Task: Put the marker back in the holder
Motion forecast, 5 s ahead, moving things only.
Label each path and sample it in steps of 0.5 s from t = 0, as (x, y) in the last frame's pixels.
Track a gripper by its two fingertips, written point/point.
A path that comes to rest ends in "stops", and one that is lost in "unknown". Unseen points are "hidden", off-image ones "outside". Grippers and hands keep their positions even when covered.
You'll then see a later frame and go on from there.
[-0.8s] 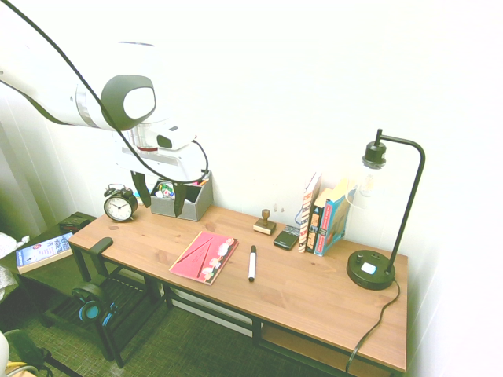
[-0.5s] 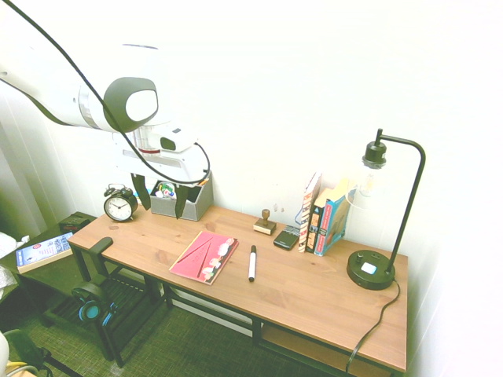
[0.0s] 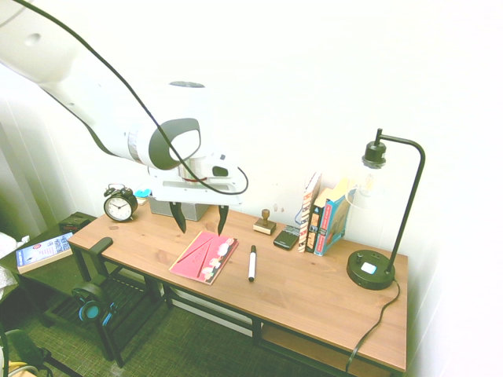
white marker with black cap: (252, 263) (252, 263) (252, 263) (252, 263) (255, 264) (251, 254) (207, 211) (168, 175) (163, 180) (170, 190) (180, 197)
gripper: (218, 230)/(185, 228) (249, 253)/(218, 253) (267, 262)/(238, 263) (268, 264)/(244, 264) (263, 269)/(248, 269) (255, 268)/(253, 268) (207, 211)/(204, 211) (166, 175)/(165, 174) (153, 174)/(152, 173) (168, 190)/(167, 188) (178, 194)/(177, 193)

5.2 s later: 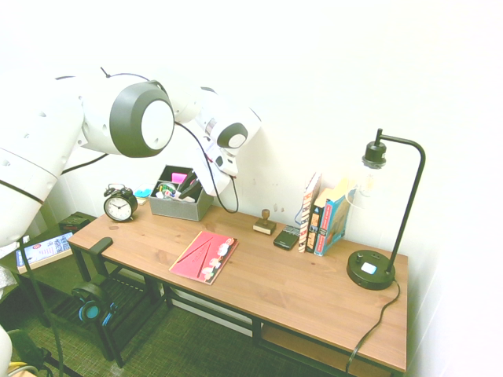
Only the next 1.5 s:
gripper: (183, 196)/(182, 194) (188, 189)/(183, 184) (201, 173)/(182, 167) (196, 152)/(167, 148)

